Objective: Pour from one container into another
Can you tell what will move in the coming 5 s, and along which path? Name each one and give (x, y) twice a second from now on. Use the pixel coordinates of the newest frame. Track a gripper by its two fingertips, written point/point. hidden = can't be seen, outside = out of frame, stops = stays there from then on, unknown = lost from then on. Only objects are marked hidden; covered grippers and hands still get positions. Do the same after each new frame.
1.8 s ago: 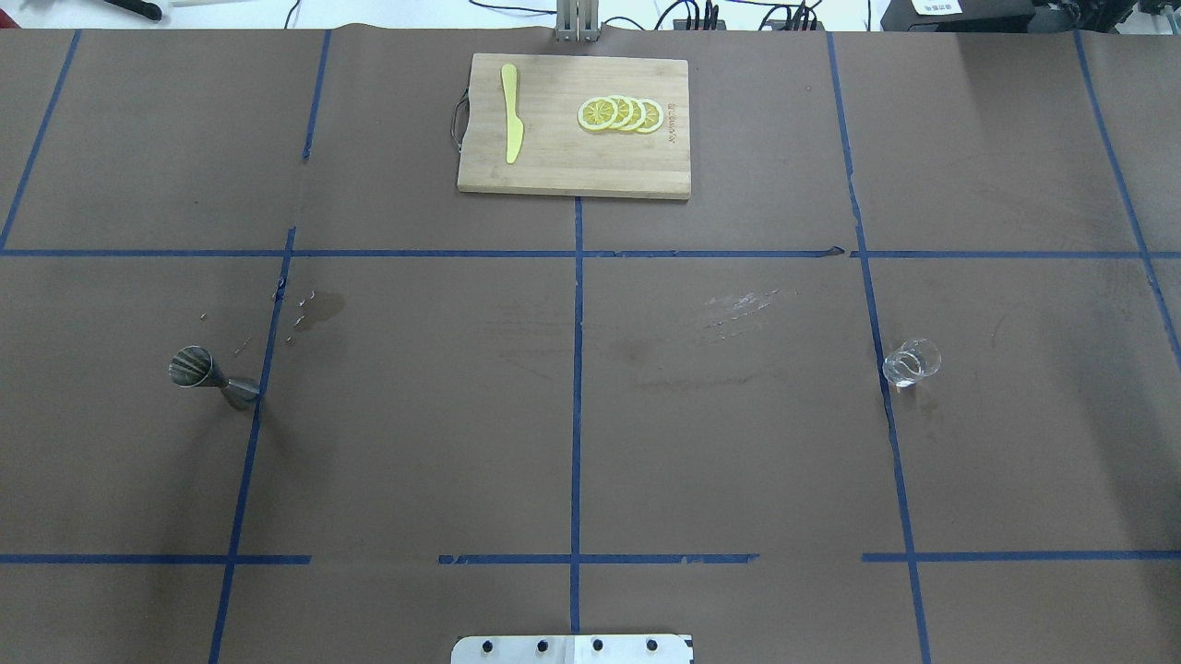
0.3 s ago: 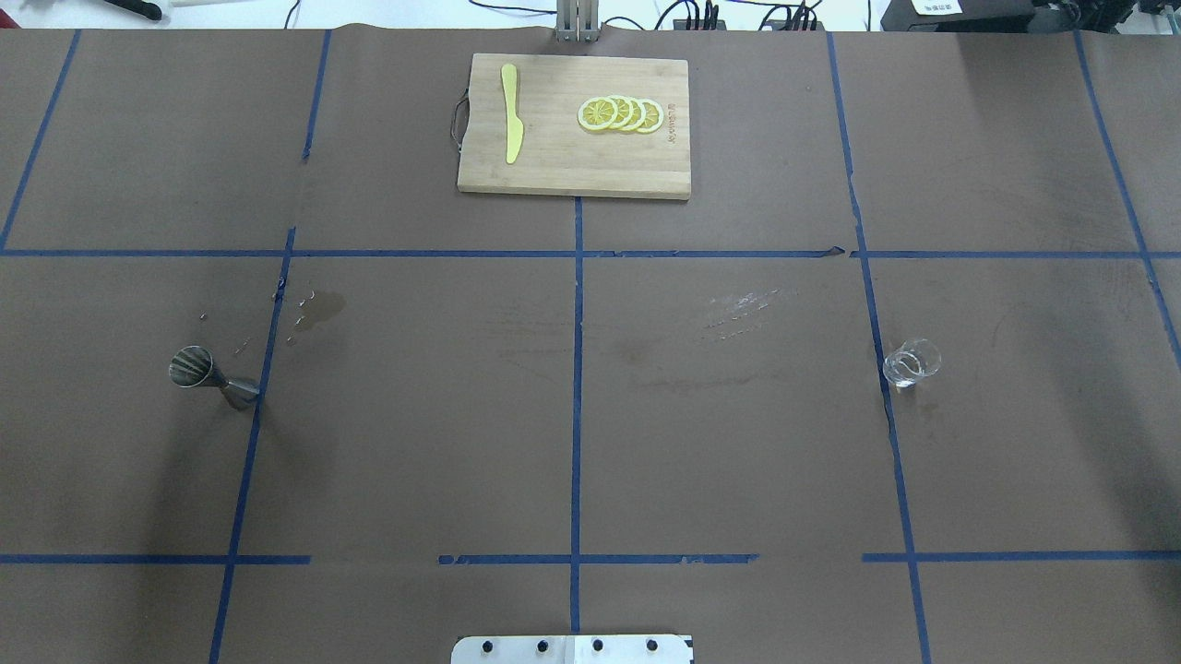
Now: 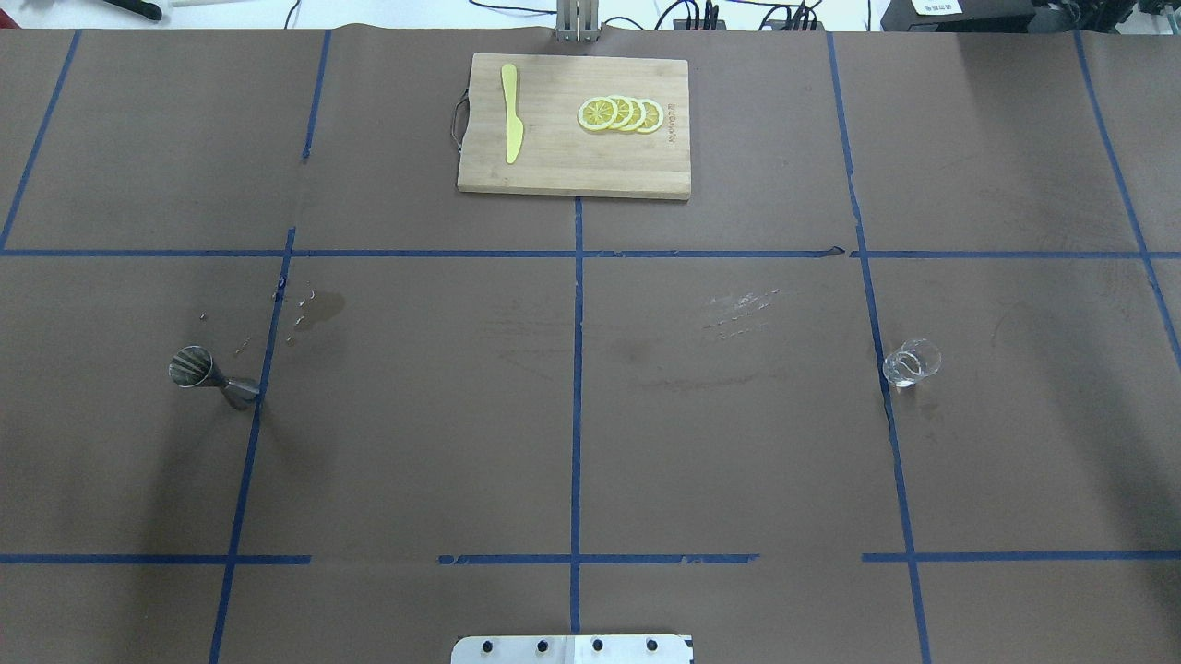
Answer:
robot's left gripper: outside outside outside outside outside/(33, 197) (113, 238)/(181, 259) (158, 302)/(228, 318) (143, 331)/(215, 346) (154, 354)/(225, 369) (160, 364)/(230, 379) (172, 365)/(237, 379)

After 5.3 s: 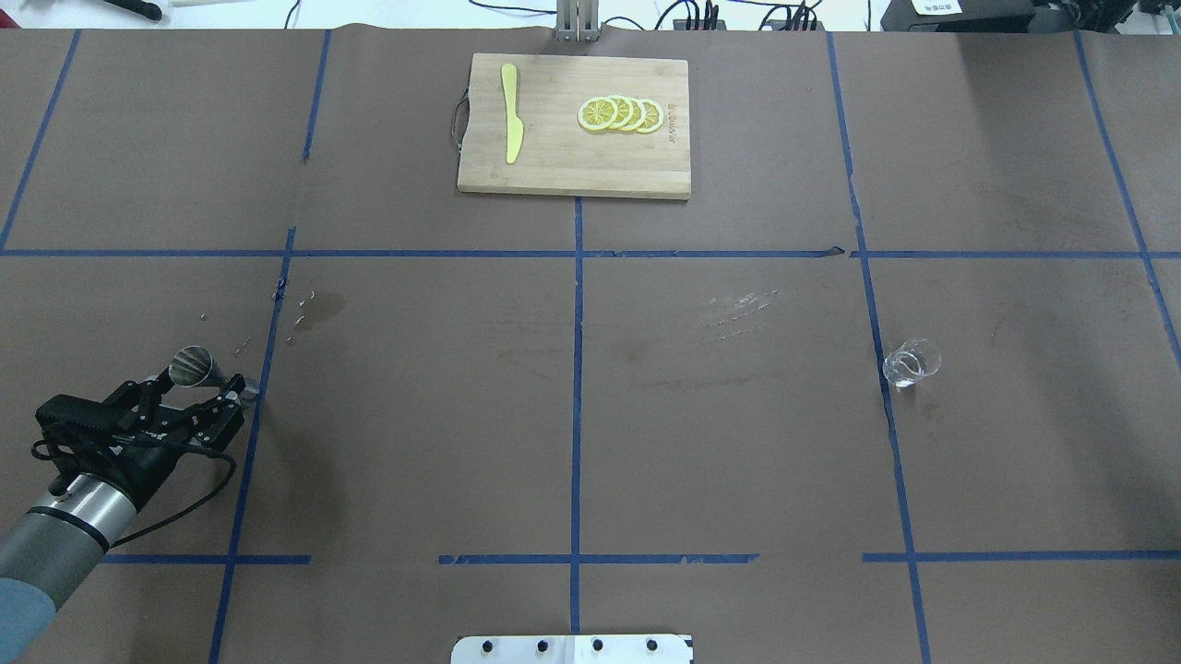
steel jigger: (210, 376) (210, 376) (210, 376) (210, 376) (210, 376) (211, 376) (214, 374) (211, 371) (209, 366) (221, 362) (252, 370)
robot's left gripper: (182, 367)/(240, 379) (188, 369)/(242, 381) (195, 373)/(245, 385) (216, 377)/(241, 383) (216, 376)/(242, 382) (215, 375)/(241, 381) (220, 374)/(239, 379) (221, 372)/(236, 375) (220, 366)/(235, 371) (236, 360)/(250, 368) (266, 366)/(279, 378)

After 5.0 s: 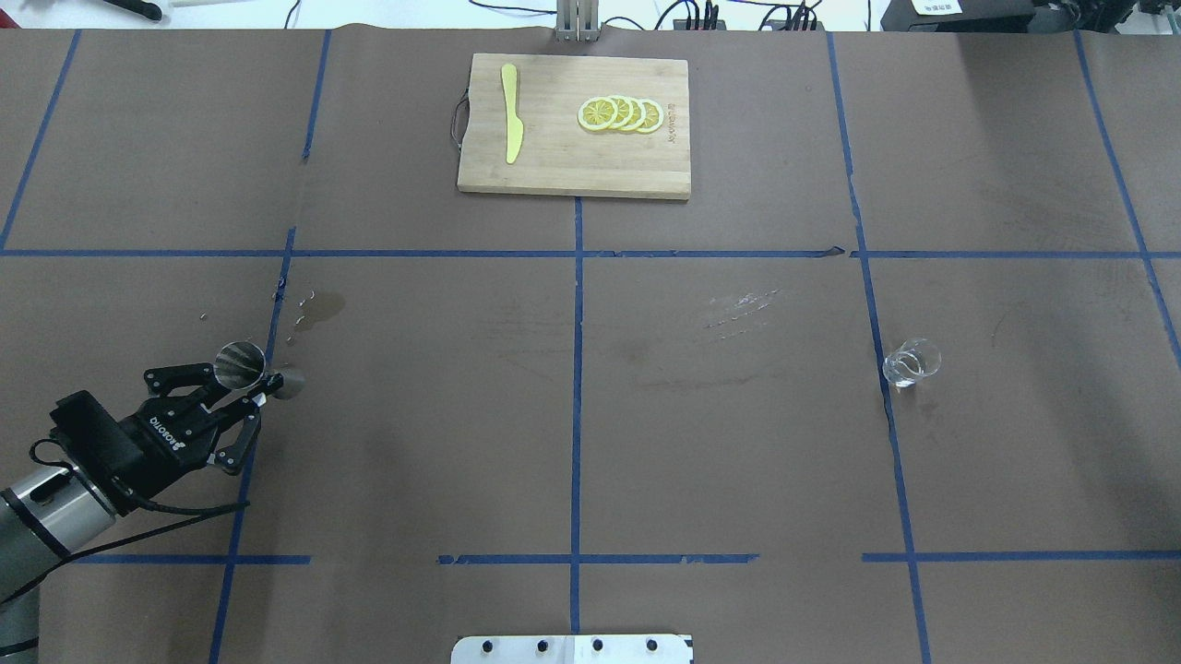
steel jigger: (255, 371) (344, 344) (434, 318) (524, 292) (570, 288) (581, 287) stops
robot's left gripper: (271, 365)/(283, 378) (332, 358)/(341, 374) (422, 323)/(428, 340) (528, 295)/(535, 311) (571, 290)/(575, 306) (582, 287)/(586, 303) stops
robot's right gripper: outside outside outside outside outside outside (1067, 212)/(1150, 219) (951, 258)/(1031, 264) (920, 302)/(1001, 303) (901, 330)/(977, 330) (883, 341)/(958, 340)

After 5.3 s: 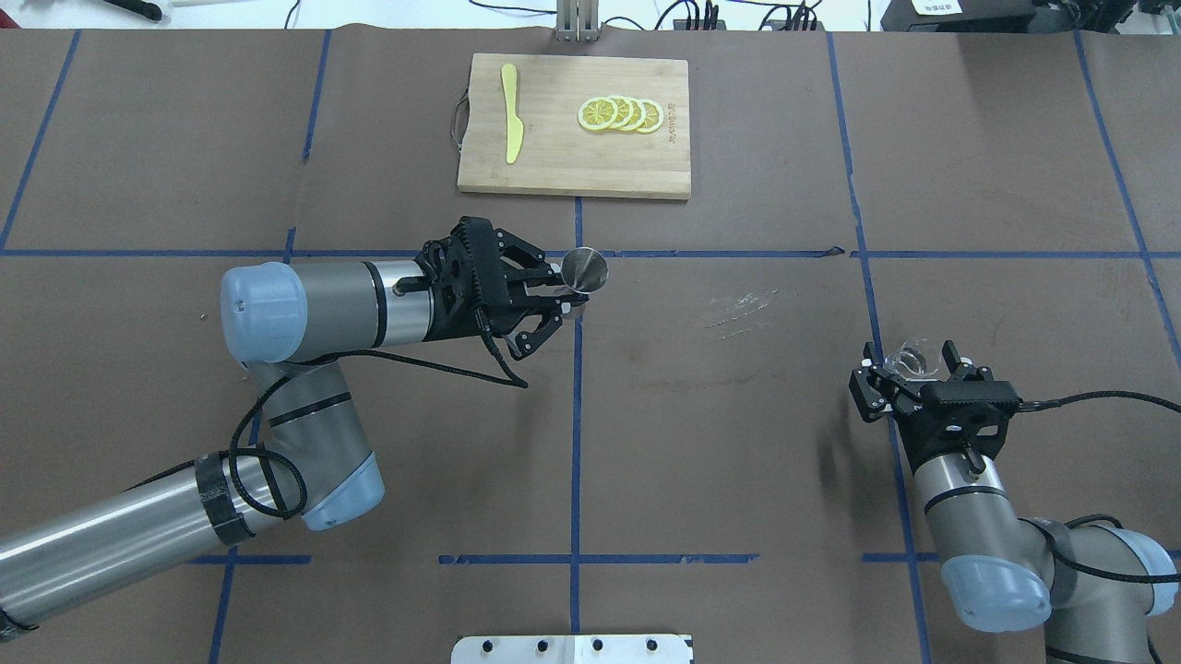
small clear glass cup: (912, 363) (912, 363) (912, 363) (912, 363) (912, 363) (912, 363) (912, 362) (912, 360) (915, 357) (927, 349) (926, 342)
robot's right gripper: (870, 343)/(943, 342) (872, 345)/(945, 344) (875, 346)/(941, 346) (883, 347)/(942, 347) (885, 349)/(942, 349) (884, 351)/(941, 351) (882, 352)/(936, 352) (888, 349)/(926, 349) (890, 341)/(928, 341) (894, 331)/(931, 328) (906, 327)/(944, 320)

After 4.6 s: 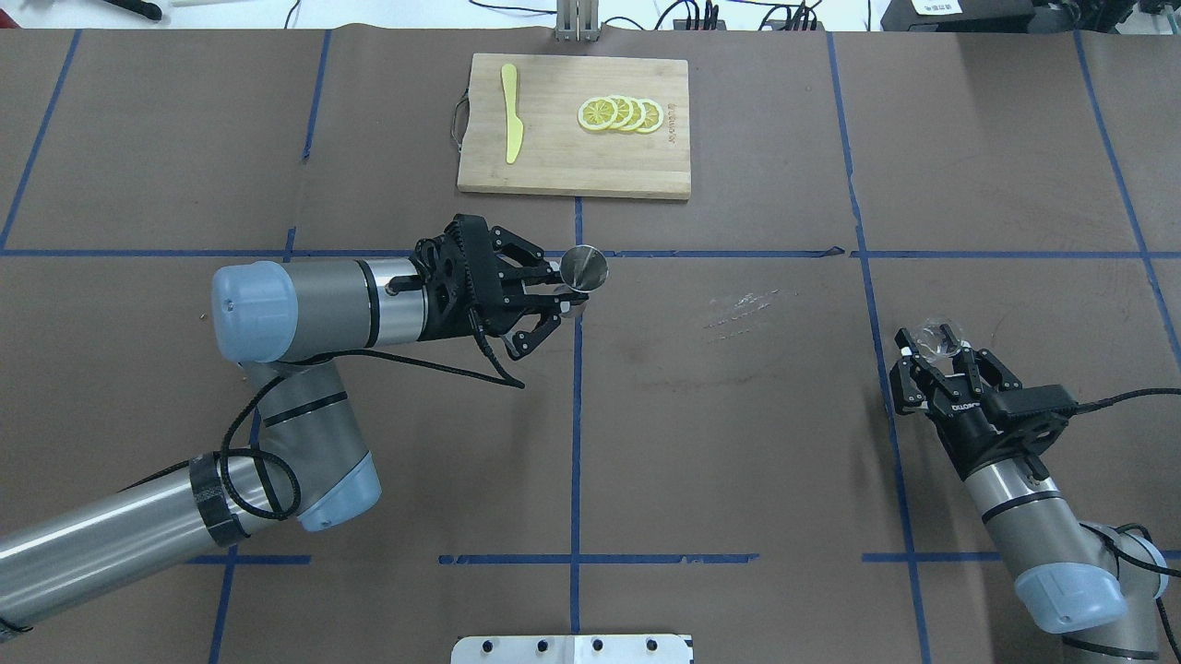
steel jigger: (581, 278) (578, 281) (575, 284) (573, 287) (572, 289) (570, 291) (573, 298) (575, 300) (576, 301) (579, 306) (582, 313)
small clear glass cup: (930, 347) (924, 340) (918, 334) (893, 318) (847, 292) (801, 267) (747, 248) (705, 252) (669, 258) (652, 261) (644, 262)
robot's left gripper: (582, 281)/(587, 298) (578, 283)/(583, 301) (576, 286)/(580, 304) (574, 289)/(578, 307) (572, 291)/(577, 309) (572, 294)/(576, 311) (574, 301)/(578, 318) (575, 305)/(580, 322) (575, 305)/(580, 323) (578, 312)/(583, 329) (584, 325)/(589, 342)
robot's right gripper: (900, 329)/(937, 324) (906, 327)/(943, 319) (898, 319)/(937, 310) (872, 304)/(912, 294) (816, 285)/(858, 275) (771, 255)/(815, 242) (724, 237)/(769, 221) (685, 246)/(729, 227) (656, 253)/(698, 232) (641, 256)/(682, 233) (639, 256)/(678, 232)

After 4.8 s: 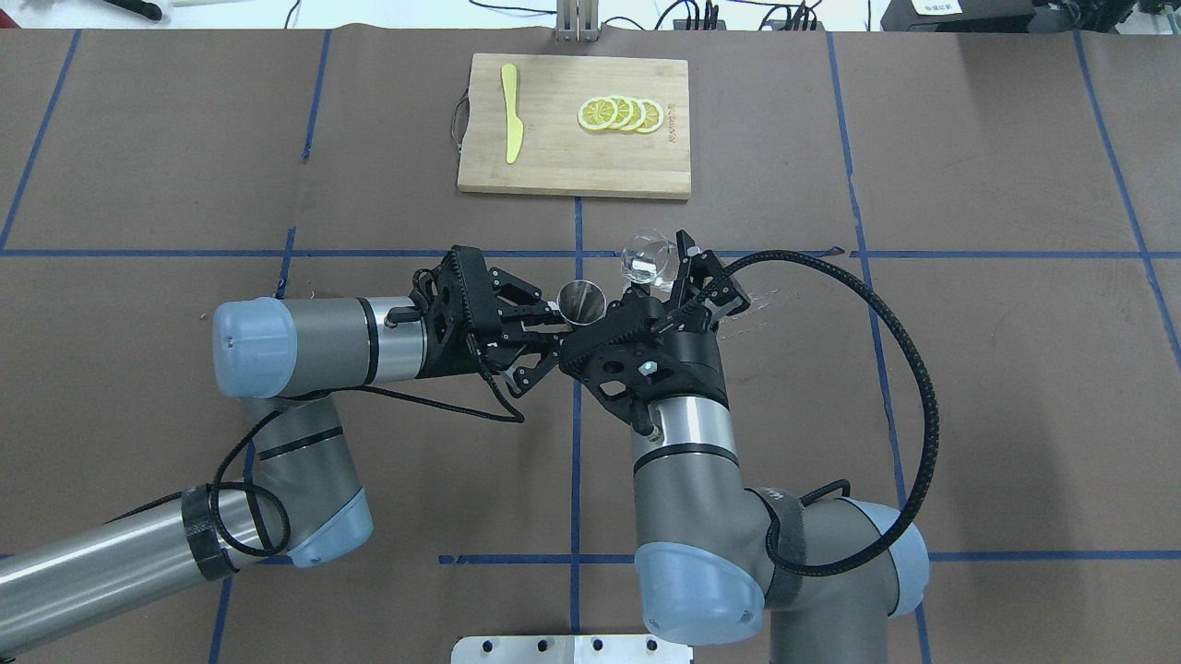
small clear glass cup: (648, 262) (641, 262) (633, 259) (628, 257) (623, 256) stops
robot's right gripper: (639, 256)/(680, 233) (635, 255)/(674, 230) (626, 254)/(664, 228) (619, 254)/(655, 227) (622, 256)/(656, 229) (620, 255)/(650, 226) (616, 252)/(641, 222) stops

